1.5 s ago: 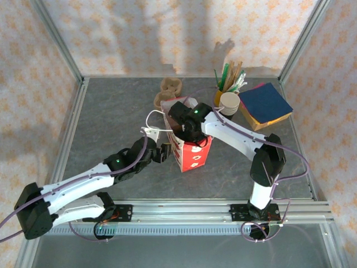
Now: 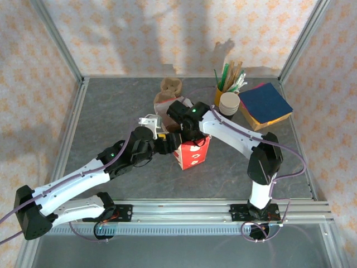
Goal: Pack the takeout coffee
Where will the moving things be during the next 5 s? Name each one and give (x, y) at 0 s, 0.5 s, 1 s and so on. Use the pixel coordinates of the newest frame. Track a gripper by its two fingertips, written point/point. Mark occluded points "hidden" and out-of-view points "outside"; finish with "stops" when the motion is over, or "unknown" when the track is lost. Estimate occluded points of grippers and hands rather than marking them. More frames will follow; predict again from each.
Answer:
robot's right gripper: (180, 146)/(194, 143) (179, 146)/(193, 142) (177, 141)/(191, 138) (176, 143)/(190, 140) (174, 144)/(191, 140) (175, 144)/(191, 140) (175, 144)/(191, 140) (175, 144)/(192, 139) stops

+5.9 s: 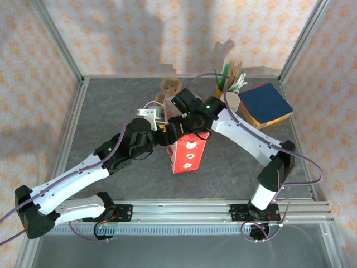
robot's left gripper: (166, 126)/(180, 126) (168, 128)/(178, 127) (168, 131)/(176, 131) (163, 133)/(174, 132) (157, 135)/(171, 134) (158, 132)/(171, 131) (155, 126)/(169, 126) (153, 122)/(168, 122) (150, 117)/(166, 116) (148, 116)/(164, 114) (146, 116)/(163, 115)
robot's right gripper: (173, 130)/(193, 127) (173, 131)/(193, 128) (174, 134)/(193, 132) (175, 134)/(194, 131) (174, 130)/(194, 128) (173, 127)/(192, 125) (174, 111)/(194, 111) (192, 87)/(214, 89) (237, 72)/(255, 79) (239, 78)/(251, 83) (238, 72)/(248, 75)

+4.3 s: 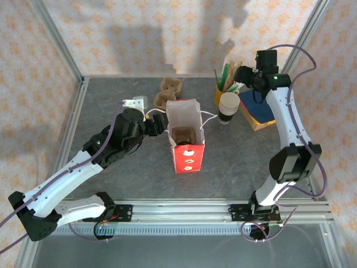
white wrapped straw: (233, 87) (233, 87) (233, 87) (233, 87) (233, 87) (234, 84) (242, 70) (223, 71) (198, 89) (190, 105) (182, 113)
robot's left gripper: (148, 116)/(164, 115) (147, 115)/(163, 114) (146, 115)/(162, 114) (146, 116)/(162, 115) (147, 117)/(163, 116) (147, 117)/(163, 116) (145, 116)/(161, 115) (146, 115)/(161, 114) (144, 114)/(160, 113) (141, 114)/(157, 112) (139, 113)/(154, 111)
robot's right gripper: (239, 76)/(254, 82) (238, 74)/(249, 77) (238, 73)/(245, 76) (238, 74)/(242, 76) (238, 77)/(241, 78) (243, 71)/(243, 71) (257, 52)/(257, 52) (248, 52)/(248, 52) (213, 74)/(213, 74) (200, 89)/(200, 89) (187, 98)/(187, 98)

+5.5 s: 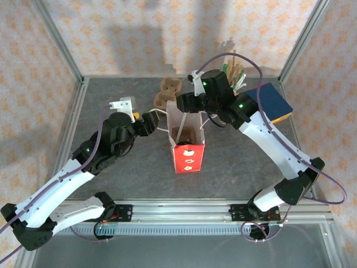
navy blue napkin: (265, 103) (265, 103) (265, 103) (265, 103) (265, 103) (265, 103) (264, 104) (264, 104) (264, 103) (268, 97) (267, 80)
robot's left gripper: (138, 114)/(154, 112) (137, 114)/(153, 112) (135, 115)/(151, 113) (131, 114)/(147, 112) (126, 114)/(142, 112) (126, 115)/(144, 112) (126, 115)/(144, 112) (129, 118)/(147, 115) stops
robot's right gripper: (178, 100)/(188, 97) (211, 79)/(227, 80) (263, 83)/(278, 91) (264, 100)/(277, 109) (261, 96)/(274, 104) (256, 103)/(268, 110) (257, 106)/(265, 110) (258, 105)/(263, 108) (260, 102)/(263, 104) (265, 98)/(266, 98) (278, 76)/(278, 76)

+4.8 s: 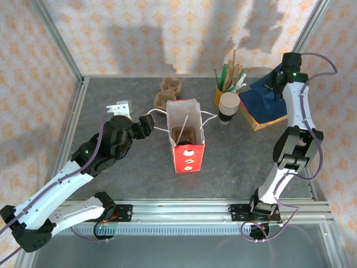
navy blue napkin: (272, 89) (259, 68) (240, 54) (198, 71) (177, 93) (177, 108) (181, 113) (182, 117) (182, 120) (183, 123) (185, 127)
robot's right gripper: (273, 86)/(273, 86) (275, 65)/(276, 65) (241, 60)/(241, 60) (203, 77)/(203, 77) (179, 102)/(179, 102) (180, 113)/(180, 113) (185, 117)/(185, 117) (187, 123)/(187, 123) (183, 125)/(183, 125) (183, 129)/(184, 129) (176, 118)/(184, 117)

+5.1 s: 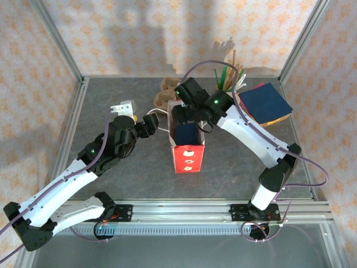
navy blue napkin: (265, 103) (265, 103) (265, 103) (265, 103) (265, 103) (265, 103) (264, 103) (264, 102) (264, 97) (262, 74) (259, 52)
robot's right gripper: (176, 116)/(184, 115) (204, 75)/(216, 76) (269, 77)/(283, 85) (273, 86)/(285, 96) (265, 100)/(276, 109) (260, 106)/(270, 114) (261, 109)/(268, 113) (263, 108)/(267, 110) (267, 102)/(268, 103) (277, 82)/(277, 82) (265, 66)/(265, 66)

